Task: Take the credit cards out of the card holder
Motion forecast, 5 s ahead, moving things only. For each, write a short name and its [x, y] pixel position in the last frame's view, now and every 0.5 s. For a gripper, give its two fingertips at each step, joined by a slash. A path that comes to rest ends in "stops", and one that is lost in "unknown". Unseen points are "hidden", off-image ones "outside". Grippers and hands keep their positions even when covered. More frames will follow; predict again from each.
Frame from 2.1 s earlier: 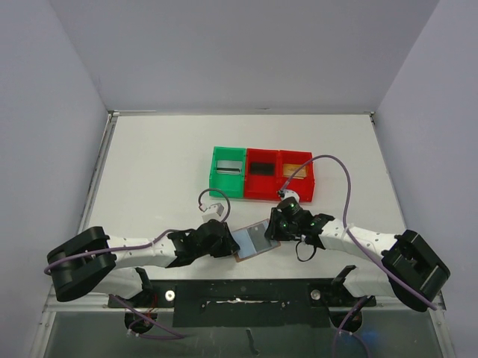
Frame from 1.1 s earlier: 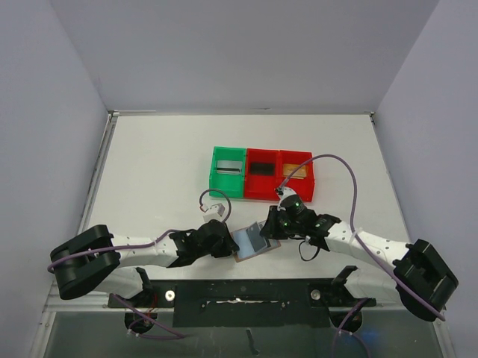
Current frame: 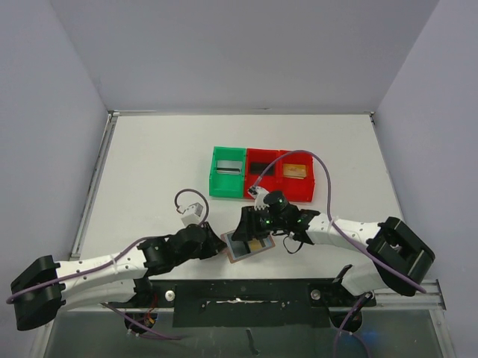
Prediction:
robot's left gripper: [223, 245]/[226, 244] [229, 243]/[235, 241] [228, 248]/[234, 246] [230, 247]/[235, 246] [233, 249]/[234, 249] stops
robot's right gripper: [232, 238]/[240, 237] [245, 225]/[252, 226] [243, 236]/[250, 237] [241, 240]/[246, 240] [243, 241]/[247, 241] [242, 242]/[247, 242] [246, 241]/[247, 241] [245, 238]/[246, 239] [249, 237]/[253, 238] [245, 241]/[247, 242] [246, 240]/[247, 241]

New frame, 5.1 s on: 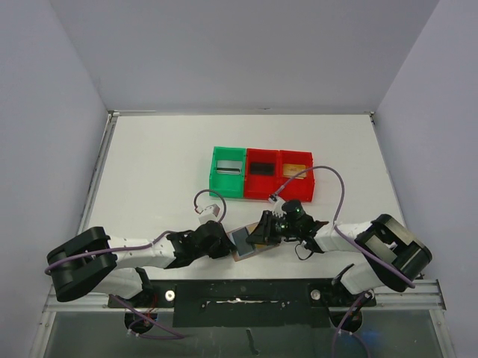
black credit card: [243, 242] [244, 241] [245, 240] [246, 240] [248, 240] [250, 240] [251, 239] [252, 239] [257, 237] stops
robot's left gripper: [236, 248]/[236, 248] [236, 248]/[236, 248] [237, 248]/[237, 248] [233, 246]/[238, 245] [236, 243]/[245, 243] [237, 243]/[241, 243] [237, 244]/[239, 244] [237, 244]/[239, 244] [237, 244]/[239, 244] [236, 244]/[241, 244] [253, 239]/[255, 239]
robot's right gripper: [246, 240]/[248, 241] [248, 239]/[249, 239] [247, 238]/[248, 239] [249, 239]/[249, 239] [249, 238]/[250, 238] [250, 238]/[251, 239] [253, 238]/[253, 238] [254, 237]/[255, 238] [258, 237]/[258, 237] stops

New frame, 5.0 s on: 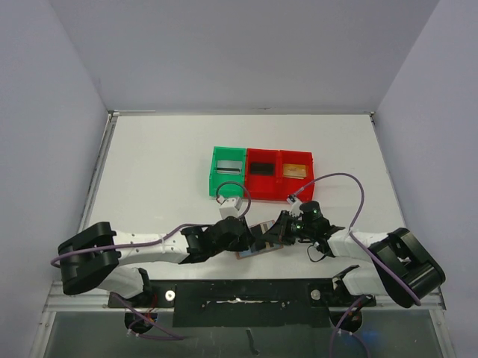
black credit card: [258, 236] [257, 238] [257, 238] [261, 237] [269, 215] [277, 179] hidden hidden hidden hidden hidden
robot's left gripper: [253, 239]/[255, 239] [248, 246]/[248, 246] [248, 246]/[248, 246] [247, 246]/[247, 246] [240, 239]/[241, 239] [207, 221]/[219, 218] [197, 221]/[212, 218] [197, 222]/[213, 219] [196, 223]/[212, 219] stops
robot's right gripper: [261, 239]/[261, 239] [259, 239]/[259, 240] [254, 236]/[256, 237] [260, 235]/[260, 235] [270, 212]/[270, 212] [278, 179]/[278, 179] [264, 167]/[264, 167] [262, 172]/[262, 172] [261, 170]/[261, 170] [261, 170]/[261, 170] [264, 170]/[264, 165]

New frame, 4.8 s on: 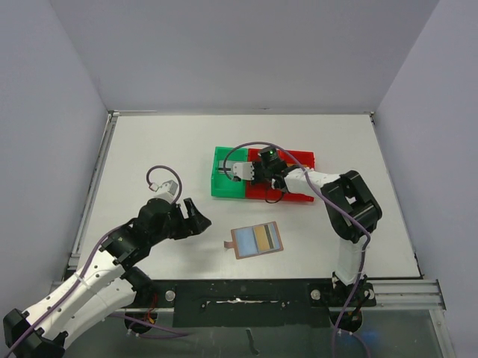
robot's left gripper: [193, 225]/[209, 221] [193, 226]/[209, 222] [193, 226]/[209, 222] [194, 227]/[210, 223] [195, 227]/[211, 223] [200, 219]/[213, 214] [225, 227]/[234, 223] [244, 229]/[252, 227] [248, 233]/[255, 231] [255, 233]/[260, 232] [256, 240]/[261, 238]
robot's right gripper: [262, 169]/[262, 168] [265, 171]/[265, 165] [264, 170]/[265, 161] [265, 175]/[266, 163] [258, 161]/[267, 144] [276, 162]/[299, 156] [275, 207]/[291, 209] [267, 230]/[274, 231] [269, 234]/[274, 235] stops

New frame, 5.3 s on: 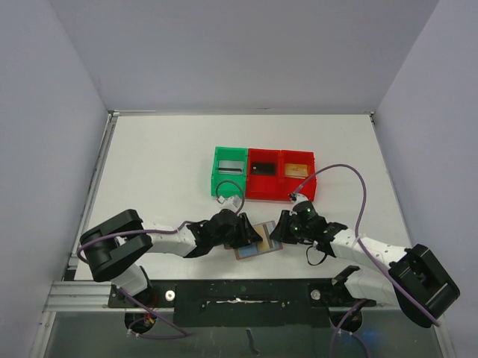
gold credit card with dark stripe: [263, 238] [262, 238] [261, 238] [261, 238] [259, 239] [257, 240] [257, 240] [257, 240] [257, 240] [256, 242] [254, 243]
robot's left gripper: [257, 240]/[262, 239] [256, 242]/[260, 241] [257, 242]/[259, 241] [257, 242]/[257, 241] [254, 242]/[254, 242] [251, 243]/[251, 243] [249, 244]/[251, 243] [254, 243]/[258, 241] [253, 243]/[253, 243] [250, 246]/[250, 246] [249, 246]/[249, 246]
robot's right gripper: [270, 237]/[272, 237] [269, 237]/[271, 238] [268, 238]/[270, 238] [267, 238]/[269, 238] [265, 238]/[267, 238] [265, 241]/[266, 241] [265, 242]/[266, 242] [265, 242]/[266, 242] [265, 242]/[267, 242] [265, 242]/[267, 243] [258, 240]/[260, 240]

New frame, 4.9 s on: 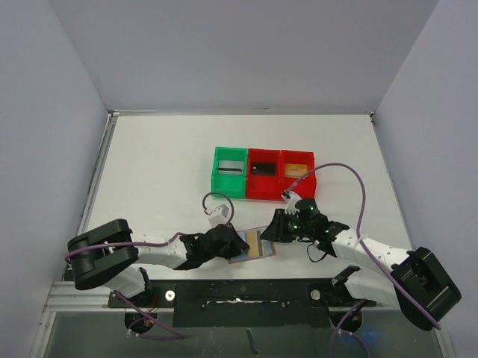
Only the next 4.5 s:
robot's left gripper: [249, 246]/[249, 246] [248, 246]/[248, 246] [246, 246]/[246, 246] [246, 246]/[246, 246] [242, 246]/[242, 246] [241, 247]/[241, 247] [241, 247]/[241, 247] [240, 248]/[243, 246] [244, 248]/[247, 246] [239, 248]/[243, 245]
robot's right gripper: [260, 237]/[263, 238] [260, 241]/[262, 242] [261, 241]/[263, 242] [255, 241]/[257, 241] [256, 241]/[258, 241] [255, 240]/[258, 240] [250, 238]/[253, 238] stops

